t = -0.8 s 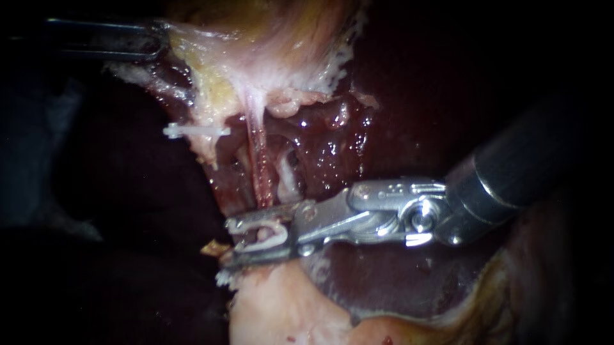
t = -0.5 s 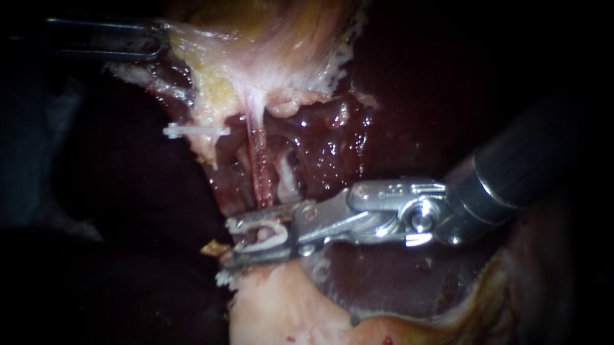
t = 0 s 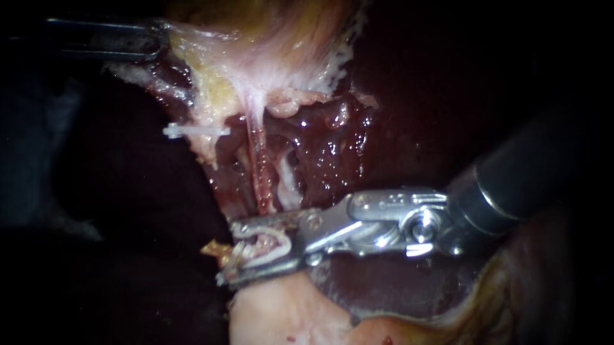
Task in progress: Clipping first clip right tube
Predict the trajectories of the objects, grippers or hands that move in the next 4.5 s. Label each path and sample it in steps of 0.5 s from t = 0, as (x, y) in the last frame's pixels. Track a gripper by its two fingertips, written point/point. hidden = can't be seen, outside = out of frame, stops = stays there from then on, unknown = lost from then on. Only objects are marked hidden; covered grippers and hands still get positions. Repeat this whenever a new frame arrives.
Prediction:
white surgical clip: (264, 248) (306, 246) (295, 236) (283, 228) (264, 231) (248, 252) (241, 281) (239, 277) (238, 273) (237, 270)
thin pinkish-red tube: (260, 173) (260, 174) (261, 174) (260, 173) (257, 173) (252, 179) (245, 196) stops
right gripper: (231, 228)/(219, 282) (272, 230)/(271, 282) (264, 218)/(261, 270) (254, 210)/(250, 260) (233, 215)/(226, 263) (218, 237)/(213, 287) (206, 266)/(207, 319) (204, 268)/(206, 307) (202, 269)/(204, 296) (201, 270)/(203, 288)

